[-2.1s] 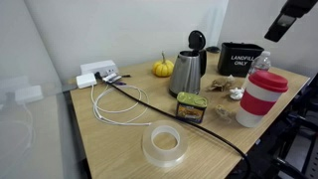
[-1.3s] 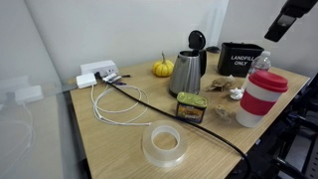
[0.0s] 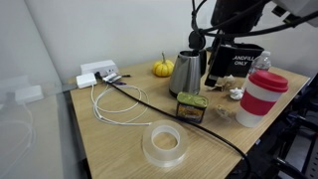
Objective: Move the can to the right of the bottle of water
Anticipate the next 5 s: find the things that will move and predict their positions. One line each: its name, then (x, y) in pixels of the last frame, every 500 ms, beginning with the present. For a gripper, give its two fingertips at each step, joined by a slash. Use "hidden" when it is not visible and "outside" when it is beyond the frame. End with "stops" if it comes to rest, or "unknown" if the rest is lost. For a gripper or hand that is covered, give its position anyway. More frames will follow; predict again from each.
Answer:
rectangular blue can with gold lid: (191, 108) (191, 108) (191, 108) (193, 107) (194, 107) (194, 107) (194, 107) (194, 108) (194, 110) (195, 110) (191, 83)
gripper: (210, 65)/(209, 84) (211, 69)/(209, 88) (197, 85)/(194, 101) (195, 94)/(194, 111) (194, 92)/(194, 109) (193, 88)/(195, 107) (197, 91)/(200, 110) (196, 97)/(199, 113) (195, 99)/(197, 111) (196, 102)/(197, 115) (193, 74)/(192, 86)

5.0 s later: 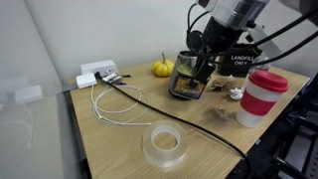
rectangular blue can with gold lid: (191, 83) (221, 51) (251, 20) (270, 8) (282, 10) (296, 17) (306, 36) (300, 54) (286, 67) (275, 76) (270, 80)
gripper: (193, 74)/(192, 86) (204, 52)/(201, 64) (247, 6)/(240, 11) outside outside (315, 11)/(295, 14) outside/(305, 32) (316, 53)/(294, 52) (297, 66)/(279, 63) (282, 73)/(267, 71) (277, 79)/(262, 77)

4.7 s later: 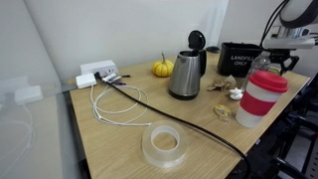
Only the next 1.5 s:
gripper: (278, 78)/(263, 76) (277, 78)/(262, 77) (283, 74)/(261, 72) (289, 55)/(265, 52)

